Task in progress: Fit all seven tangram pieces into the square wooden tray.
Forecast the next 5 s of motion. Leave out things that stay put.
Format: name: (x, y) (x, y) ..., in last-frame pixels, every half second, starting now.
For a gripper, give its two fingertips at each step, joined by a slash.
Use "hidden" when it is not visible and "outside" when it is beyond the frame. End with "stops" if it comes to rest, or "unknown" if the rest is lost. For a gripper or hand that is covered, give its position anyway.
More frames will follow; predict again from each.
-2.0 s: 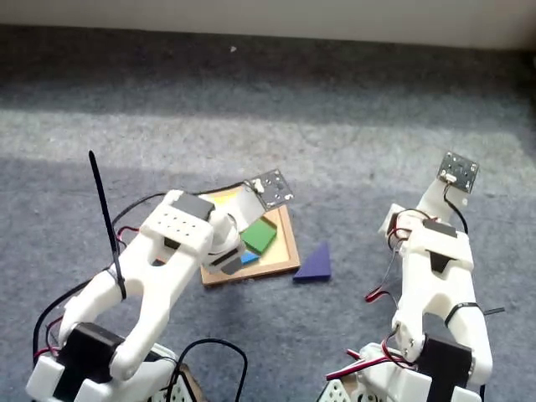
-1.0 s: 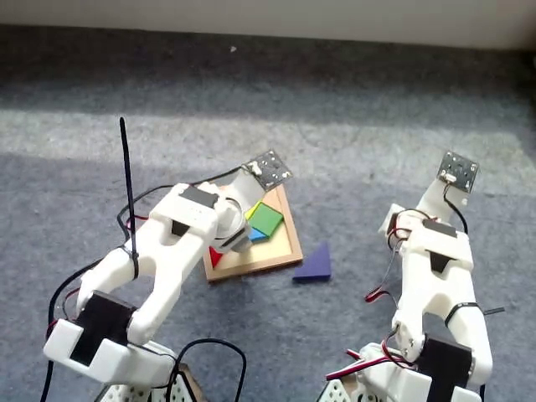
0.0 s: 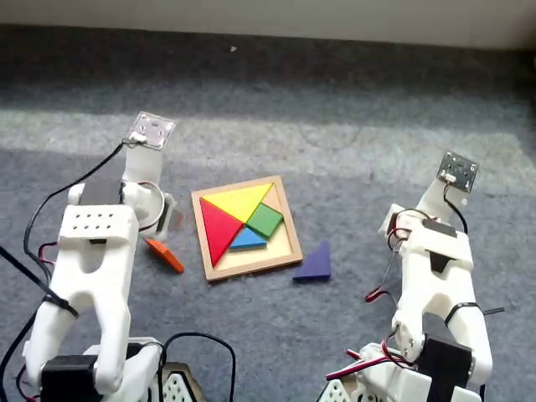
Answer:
orange parallelogram: (161, 251) (158, 254) (156, 258) (165, 257) (194, 252) (216, 247) hidden hidden (243, 253) stops
left gripper: (152, 224)/(173, 229) (149, 238)/(168, 241) (146, 251)/(162, 253) (157, 256)/(170, 258) (186, 248)/(199, 252) (215, 243)/(225, 250) (231, 247)/(240, 257) (234, 247)/(242, 258) (228, 243)/(240, 254) (222, 235)/(237, 245) (219, 233)/(234, 242)

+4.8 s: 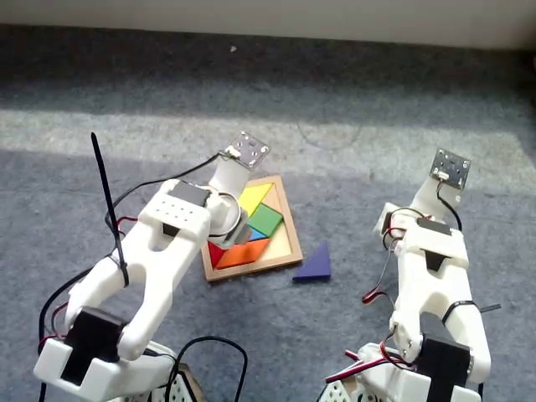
left gripper: (221, 234)/(237, 244) (217, 233)/(231, 241) (195, 229)/(210, 236) (168, 247)/(183, 251) (159, 254)/(174, 257) (157, 253)/(172, 256) (155, 253)/(170, 255) (155, 253)/(170, 255) (155, 253)/(170, 255) (151, 253)/(166, 256) (147, 254)/(162, 256)
right gripper: (391, 235)/(400, 240) (391, 235)/(400, 240) (391, 235)/(400, 240) (390, 235)/(399, 239) (375, 234)/(386, 239) (342, 235)/(357, 245) (309, 237)/(329, 252) (305, 243)/(327, 258) (304, 248)/(327, 265) (296, 254)/(323, 269) (287, 260)/(317, 274)

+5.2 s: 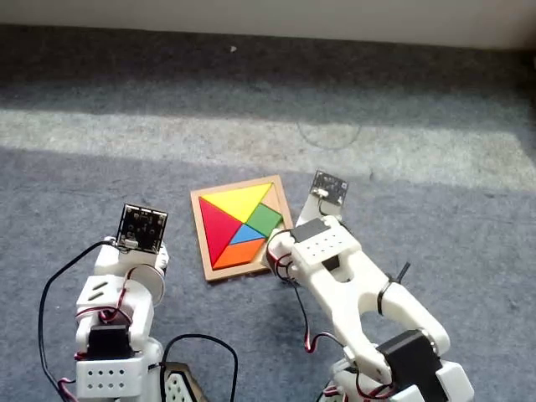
purple triangle: hidden hidden (310, 268) (310, 268) (312, 274) (315, 274) (319, 271) (322, 270) hidden hidden hidden
right gripper: (283, 262)/(315, 276) (290, 259)/(321, 272) (298, 256)/(328, 269) (297, 257)/(326, 269) (295, 267)/(326, 276) (299, 268)/(329, 275) (303, 265)/(332, 272) (308, 263)/(335, 269) (309, 262)/(337, 269) stops

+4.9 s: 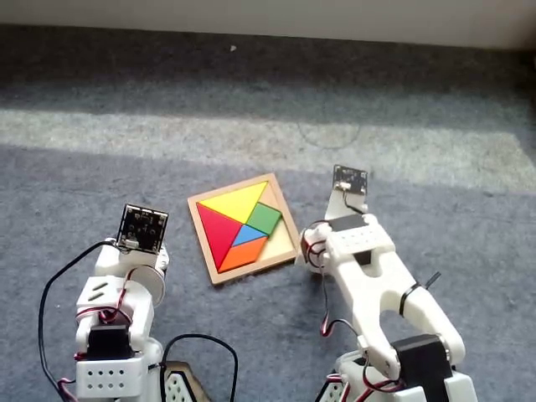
purple triangle: hidden hidden hidden (328, 262) (327, 262) (322, 259) (321, 250) (306, 248) (289, 247) (278, 245) (278, 245)
right gripper: (311, 260)/(340, 267) (310, 259)/(339, 265) (313, 264)/(341, 267) (311, 256)/(340, 257) (309, 256)/(338, 254) (309, 254)/(333, 250) (311, 244)/(331, 241) (296, 240)/(316, 241) (280, 238)/(299, 243) (270, 234)/(289, 242) (270, 230)/(290, 235)

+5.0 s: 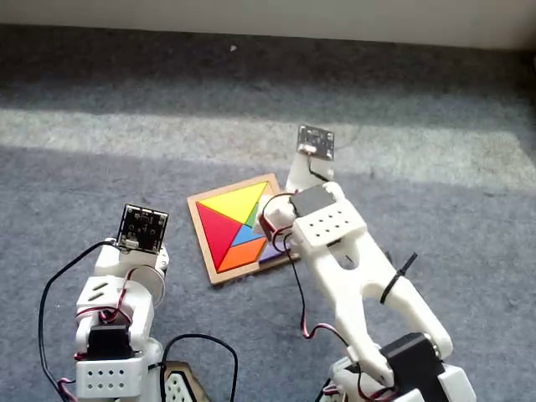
left gripper: (145, 254)/(160, 256) (145, 254)/(160, 256) (145, 254)/(160, 256) (146, 254)/(161, 256) (150, 253)/(164, 256) (154, 253)/(168, 256) (159, 262)/(171, 266) (164, 277)/(173, 281) (161, 286)/(169, 290) (152, 286)/(161, 289) (152, 286)/(161, 289)
right gripper: (270, 230)/(290, 235) (272, 250)/(290, 254) (273, 245)/(290, 248) (285, 245)/(300, 248) (292, 224)/(304, 225) (300, 203)/(307, 202) (310, 221)/(317, 220) (323, 264)/(331, 265) (331, 291)/(340, 291) stops

